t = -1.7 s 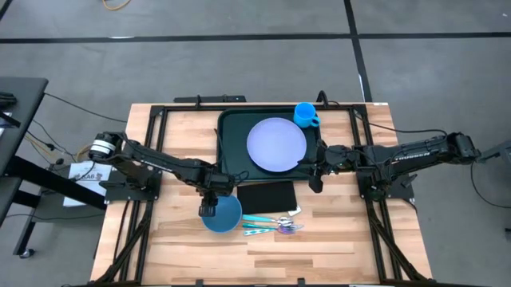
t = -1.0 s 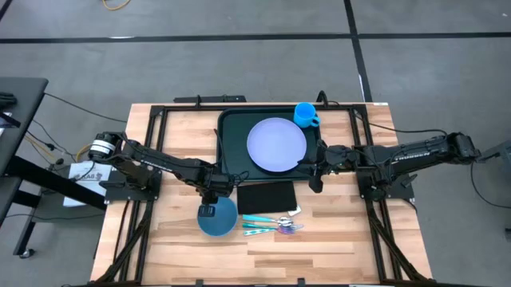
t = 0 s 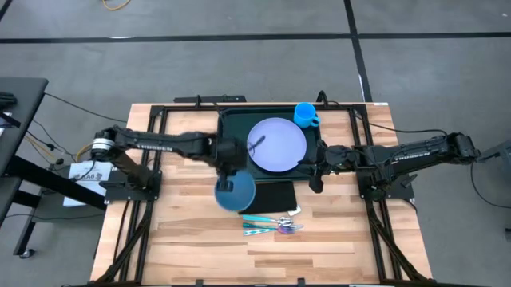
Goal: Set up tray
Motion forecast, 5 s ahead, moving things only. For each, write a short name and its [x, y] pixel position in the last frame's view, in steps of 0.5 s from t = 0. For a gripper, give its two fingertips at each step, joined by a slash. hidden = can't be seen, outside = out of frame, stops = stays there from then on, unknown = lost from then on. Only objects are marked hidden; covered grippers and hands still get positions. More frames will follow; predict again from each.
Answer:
blue bowl: [235, 191] [250, 171] [265, 151] [273, 146] [276, 143] stops
robot's left gripper: [239, 169]/[239, 170] [253, 149]/[253, 149] [270, 131]/[270, 131] [277, 129]/[277, 129] [275, 125]/[275, 125] [275, 128]/[275, 128] stops

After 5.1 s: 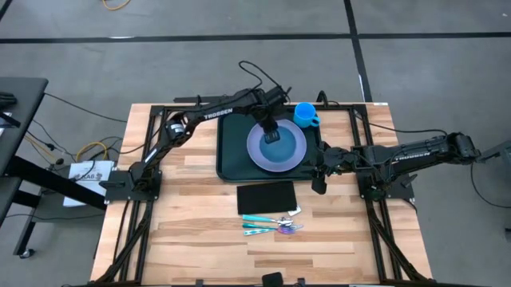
robot's left gripper: [277, 129]/[277, 130] [277, 128]/[277, 130] [277, 129]/[277, 130] [277, 128]/[277, 130] [277, 129]/[277, 130] [278, 127]/[278, 133] [274, 126]/[275, 131] [270, 121]/[271, 127] [256, 118]/[256, 124] [250, 124]/[251, 131] [237, 155]/[238, 162]

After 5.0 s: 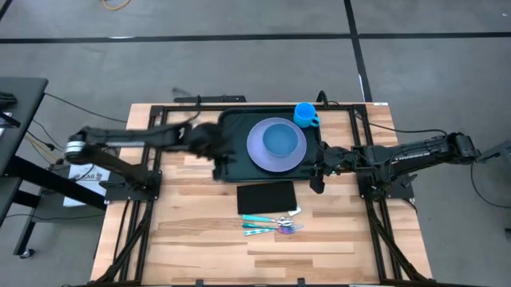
robot's left gripper: [237, 155]/[238, 162] [221, 180]/[221, 187] [226, 179]/[225, 186] [227, 179]/[224, 186] [227, 181]/[224, 187] [229, 180]/[226, 185] [236, 194]/[232, 197] [240, 195]/[235, 196] [238, 198]/[233, 199] [242, 198]/[237, 199] [243, 199]/[238, 201]
robot's right gripper: [299, 171]/[301, 165] [296, 170]/[298, 164] [298, 174]/[299, 168] [299, 183]/[299, 176] stops

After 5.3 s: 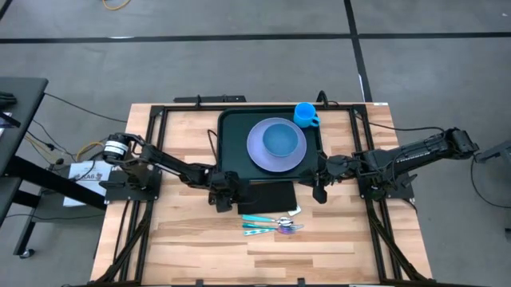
black napkin: [267, 198] [267, 198] [262, 193] [251, 172] [240, 150] [229, 129] [229, 107] [229, 80] [232, 93] [235, 114] [235, 129]
robot's left gripper: [245, 199]/[240, 200] [238, 200]/[237, 200] [237, 191]/[237, 191] [234, 185]/[234, 185] [232, 160]/[232, 160] [225, 120]/[225, 120] [222, 90]/[222, 90] [223, 65]/[223, 65] [229, 101]/[229, 101] [233, 131]/[233, 131] [234, 148]/[234, 148]

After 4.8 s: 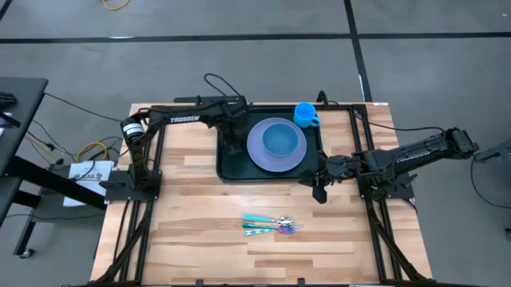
black napkin: [236, 125] [235, 135] [235, 141] stops
robot's left gripper: [234, 142]/[234, 142] [233, 157]/[233, 157] [236, 161]/[236, 161] [236, 162]/[236, 162] [236, 162]/[236, 162] [236, 161]/[236, 163] [234, 160]/[235, 165] [230, 160]/[231, 166] [247, 183]/[246, 189] [261, 203]/[259, 210] [265, 217]/[263, 224]

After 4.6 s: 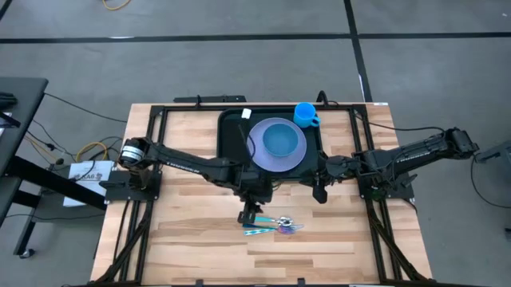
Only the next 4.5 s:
robot's left gripper: [265, 205]/[263, 212] [264, 220]/[262, 227] [261, 212]/[260, 218] [235, 168]/[235, 176] [213, 168]/[213, 176] [213, 165]/[214, 172] stops
robot's right gripper: [299, 183]/[300, 177] [300, 183]/[301, 177] [299, 183]/[299, 177] [285, 197]/[284, 190] [274, 213]/[274, 206] [276, 234]/[276, 227] [274, 232]/[274, 227] [270, 227]/[271, 223] stops

